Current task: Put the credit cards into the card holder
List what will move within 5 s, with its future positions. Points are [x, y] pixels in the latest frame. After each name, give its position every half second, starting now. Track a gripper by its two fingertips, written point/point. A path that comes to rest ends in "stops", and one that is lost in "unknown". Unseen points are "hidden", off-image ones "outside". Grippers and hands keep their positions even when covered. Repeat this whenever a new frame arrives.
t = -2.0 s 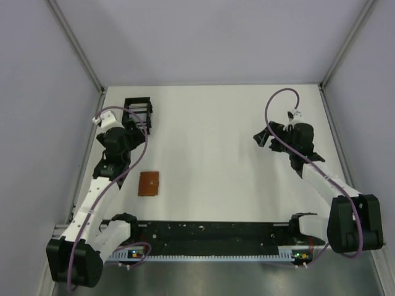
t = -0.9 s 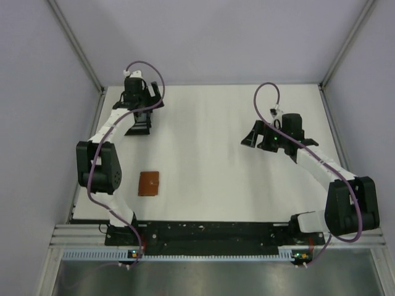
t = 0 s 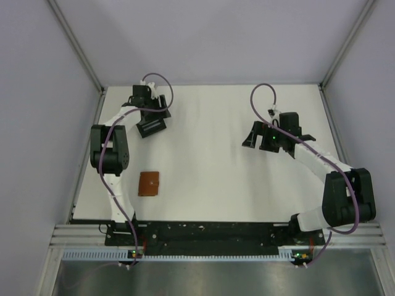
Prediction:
black card tray with cards: [148, 119] [161, 120] [188, 130] [212, 142] [219, 152] [218, 149] [218, 147] [217, 144] [216, 141] [215, 136] [215, 136]
brown leather card holder: [149, 184] [149, 184] [149, 184] [149, 184] [149, 184] [149, 184] [149, 184] [153, 183] [157, 184] [160, 186] [160, 186]
robot's left gripper: [159, 118]/[170, 116] [171, 122]/[176, 121] [196, 135]/[200, 136] [224, 156]/[226, 159] [219, 160]/[227, 171] [179, 145]/[200, 149] [126, 180]/[145, 168] [137, 181]/[155, 171] [150, 175]/[165, 168] [158, 175]/[174, 168] [141, 191]/[158, 181]
robot's right gripper: [243, 145]/[259, 148] [244, 146]/[261, 149] [254, 142]/[272, 146] [278, 140]/[296, 149] [277, 141]/[294, 150] [265, 141]/[279, 148] [215, 170]/[229, 168] [212, 175]/[228, 175] [204, 153]/[220, 158] [208, 156]/[224, 160] [191, 181]/[205, 182]

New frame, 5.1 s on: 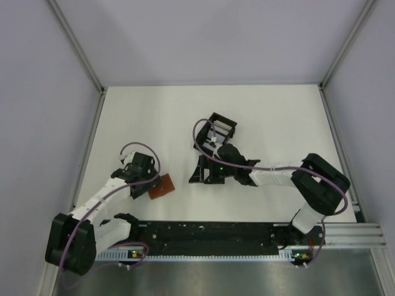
brown leather card holder: [160, 186] [181, 182] [196, 179] [197, 180] [200, 180] [200, 182] [201, 183] [200, 184] stops
robot's left gripper: [142, 193]/[158, 182] [166, 187]/[173, 184] [181, 183]/[193, 178] [176, 177]/[191, 175] [189, 173]/[193, 172] [191, 173]/[192, 173] [188, 178]/[188, 178] [186, 181]/[186, 181] [186, 183]/[186, 183] [184, 183]/[184, 183] [177, 184]/[186, 180]
robot's right gripper: [189, 181]/[203, 182] [195, 181]/[207, 181] [202, 181]/[210, 180] [195, 181]/[202, 180] [196, 183]/[202, 183] [196, 184]/[202, 185] [199, 184]/[203, 186] [199, 186]/[202, 187] [200, 187]/[204, 187] [196, 193]/[197, 193] [199, 189]/[200, 189]

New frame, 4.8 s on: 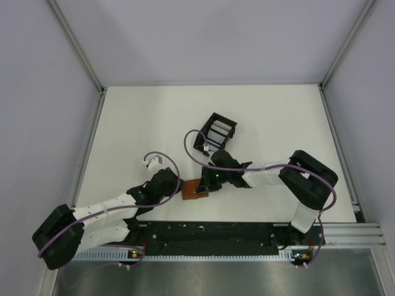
brown leather card holder: [195, 189] [204, 183] [209, 181] [211, 182] [214, 183] [213, 175] [213, 170] [211, 180] [210, 190] [210, 193] [210, 193]
robot's left gripper: [180, 183]/[184, 182] [176, 182]/[191, 180] [197, 183]/[209, 183] [204, 186]/[209, 186] [196, 172]/[208, 171] [203, 170]/[211, 169] [211, 170]/[214, 171] [212, 171]/[212, 171] [210, 190]/[210, 190] stops
robot's right gripper: [197, 191]/[198, 191] [208, 179]/[215, 178] [213, 181]/[222, 182] [213, 178]/[215, 178] [215, 181]/[217, 181] [216, 169]/[217, 170] [214, 166]/[215, 167] [225, 170]/[232, 170] [221, 184]/[227, 182] [217, 191]/[221, 189] [212, 194]/[216, 191]

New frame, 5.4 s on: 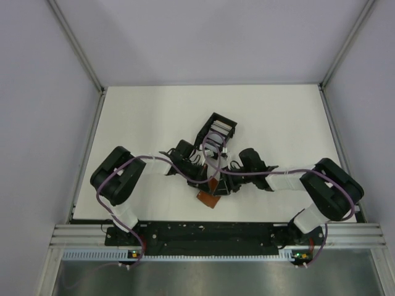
brown leather card holder: [210, 194] [209, 194] [207, 194] [205, 197] [204, 198] [205, 192] [206, 181] [205, 176] [202, 177] stops
robot's left gripper: [210, 193]/[211, 193] [210, 192]/[210, 192] [208, 193]/[208, 193] [205, 196]/[205, 196] [204, 196]/[204, 196] [204, 198]/[204, 198] [206, 185]/[206, 185] [199, 177]/[204, 177] [183, 175]/[201, 173] [177, 144]/[196, 141] [187, 140]/[205, 138]
robot's right gripper: [213, 194]/[217, 192] [213, 195]/[216, 193] [212, 196]/[213, 195] [209, 199]/[209, 199] [208, 200]/[208, 200] [208, 202]/[208, 202] [208, 224]/[208, 224] [214, 201]/[216, 199] [214, 174]/[224, 172] [223, 131]/[237, 135] [229, 134]/[241, 139]

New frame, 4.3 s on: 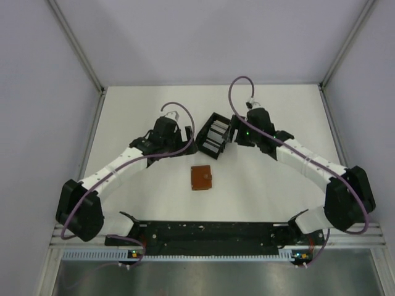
black card tray with cards: [215, 136] [218, 140] [222, 145] [230, 154] [236, 160] [236, 156] [238, 155] [239, 157] [239, 158] [237, 159] [235, 160]
robot's left gripper: [177, 152]/[196, 149] [183, 139]/[202, 137] [193, 139]/[210, 137] [209, 149]/[226, 149] [209, 156]/[221, 157] [219, 154]/[223, 155] [221, 148]/[229, 150] [213, 147]/[226, 148] [211, 147]/[223, 148] [202, 145]/[215, 144] [208, 146]/[218, 145]
robot's right gripper: [223, 137]/[237, 140] [226, 134]/[239, 138] [238, 145]/[250, 149] [249, 154]/[262, 157] [237, 148]/[248, 146] [236, 152]/[247, 150] [238, 152]/[249, 150] [237, 153]/[248, 154] [239, 149]/[250, 147] [237, 155]/[249, 151] [236, 157]/[242, 154]

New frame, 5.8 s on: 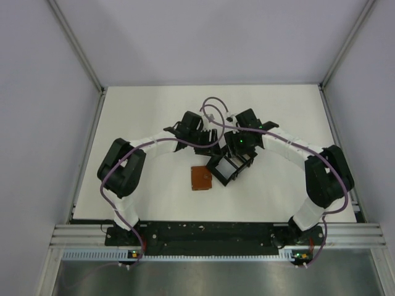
black card tray with cards: [231, 163] [236, 162] [242, 161] [244, 160] [245, 160] stops
robot's left gripper: [212, 154]/[222, 154] [210, 163]/[217, 164] [217, 162]/[217, 162] [217, 156]/[217, 156] [217, 156]/[220, 156] [219, 156]/[222, 156] [217, 157]/[222, 157] [215, 159]/[223, 158] [219, 161]/[227, 159] stops
robot's right gripper: [229, 157]/[239, 154] [231, 159]/[244, 154] [228, 162]/[238, 158] [230, 160]/[241, 156] [233, 161]/[249, 154] [238, 159]/[248, 154] [240, 157]/[243, 156] [234, 158]/[252, 153] [235, 161]/[253, 155] [234, 157]/[252, 152] [236, 158]/[255, 154]

